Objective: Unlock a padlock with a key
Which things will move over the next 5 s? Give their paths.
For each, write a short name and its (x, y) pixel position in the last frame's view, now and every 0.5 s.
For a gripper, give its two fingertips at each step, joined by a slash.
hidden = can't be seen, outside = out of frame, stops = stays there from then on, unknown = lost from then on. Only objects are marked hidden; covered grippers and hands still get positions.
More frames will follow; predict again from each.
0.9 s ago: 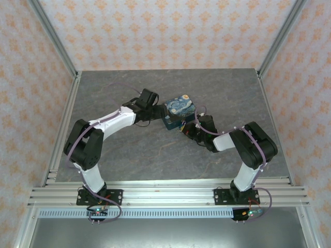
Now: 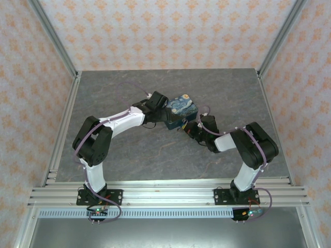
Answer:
blue Starry Night tin box: (180, 111) (181, 110) (180, 109) (179, 108) (177, 107) (176, 107) stops
small blue padlock with key: (185, 126) (186, 123) (187, 122) (189, 119) (190, 115) (193, 115) (193, 128) (201, 143) stops
robot's left gripper: (158, 117)/(171, 116) (159, 116)/(172, 115) (160, 116)/(172, 115) (161, 115)/(173, 114) (161, 115)/(173, 114) (160, 115)/(173, 114) (156, 112)/(171, 111) (147, 109)/(163, 108) (137, 110)/(155, 109) (107, 106)/(129, 104) (93, 116)/(112, 114)
robot's right gripper: (181, 128)/(181, 128) (183, 126)/(183, 126) (184, 124)/(184, 124) (185, 120)/(185, 120) (188, 117)/(188, 117) (191, 118)/(191, 118) (191, 130)/(191, 130) (197, 143)/(200, 146) (200, 131)/(213, 140) (218, 110)/(235, 118) (230, 112)/(249, 119)

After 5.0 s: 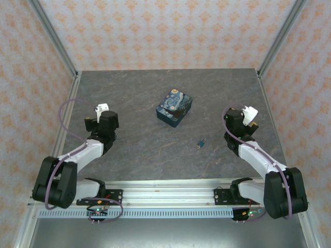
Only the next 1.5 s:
robot's left gripper: (93, 116)/(112, 114) (99, 114)/(117, 113) (103, 114)/(121, 114) (104, 114)/(121, 114)
robot's right gripper: (230, 112)/(249, 119) (227, 116)/(245, 119) (225, 112)/(243, 114) (223, 113)/(241, 114)

